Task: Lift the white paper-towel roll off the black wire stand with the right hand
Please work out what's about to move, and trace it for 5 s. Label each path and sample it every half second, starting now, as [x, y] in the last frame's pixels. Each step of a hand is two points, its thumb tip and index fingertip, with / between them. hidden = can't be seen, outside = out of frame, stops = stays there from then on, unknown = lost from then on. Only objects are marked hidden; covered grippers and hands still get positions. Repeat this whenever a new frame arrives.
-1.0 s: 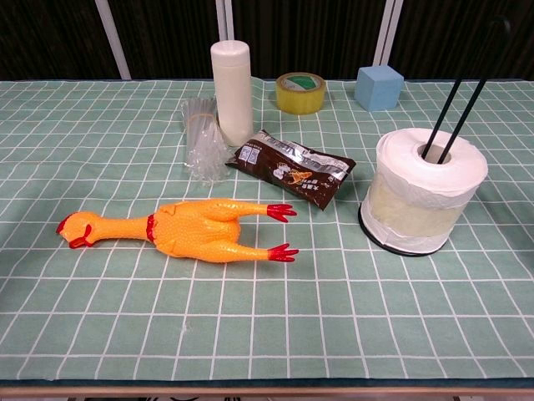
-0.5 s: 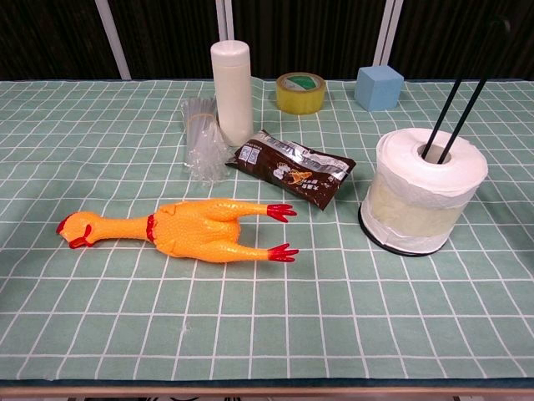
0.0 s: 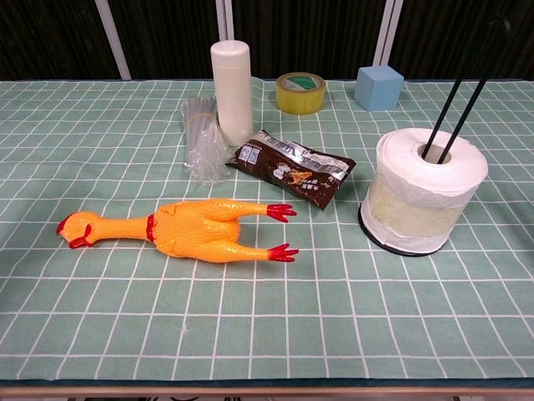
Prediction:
white paper-towel roll: [422, 191] [422, 191] [422, 191] [422, 191] [422, 191] [411, 183] [410, 176] [414, 141] [430, 63] [439, 15] hidden
black wire stand: [435, 153] [435, 153] [435, 153] [435, 153] [435, 153] [424, 148] [420, 143] [411, 137] [404, 123] [406, 120] [409, 123]
right black robot hand: outside outside [494, 201]/[498, 139] [465, 219]/[479, 149] [425, 218]/[446, 149] [402, 203]/[429, 145] [402, 190]/[428, 141] [406, 155]/[434, 107] [418, 87]/[451, 44] outside outside

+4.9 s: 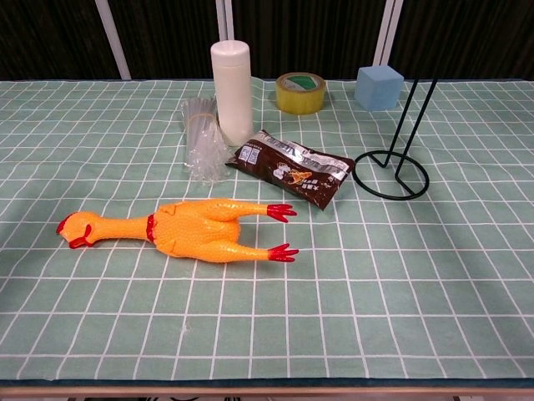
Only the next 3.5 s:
white paper-towel roll: hidden hidden [528, 104] [515, 163] [504, 184] [502, 195] stops

